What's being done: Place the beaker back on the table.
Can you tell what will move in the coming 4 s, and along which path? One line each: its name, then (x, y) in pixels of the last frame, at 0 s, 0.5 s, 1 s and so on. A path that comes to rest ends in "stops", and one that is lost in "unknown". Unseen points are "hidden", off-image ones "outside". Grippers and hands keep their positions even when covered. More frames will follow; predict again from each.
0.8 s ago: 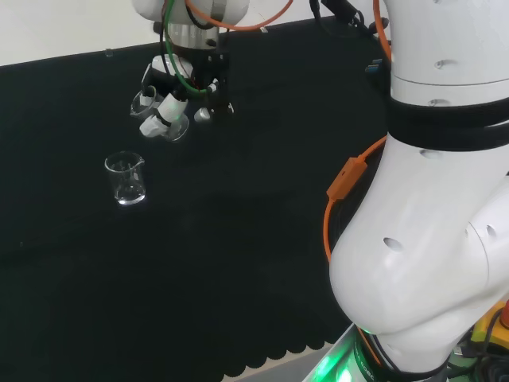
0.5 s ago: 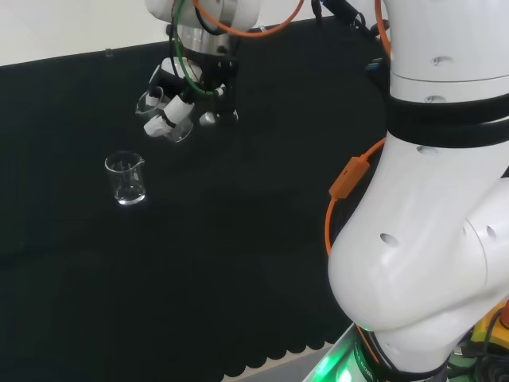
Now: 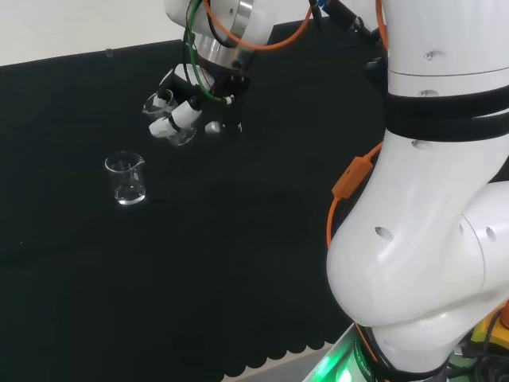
clear glass beaker: (170, 118) (172, 127) (169, 135) (169, 142) (169, 145) (170, 147) (171, 148) stops
robot's hand: (153, 116) (154, 123) (152, 132) (151, 140) (152, 142) (152, 144) (153, 147) (154, 151) (156, 145)

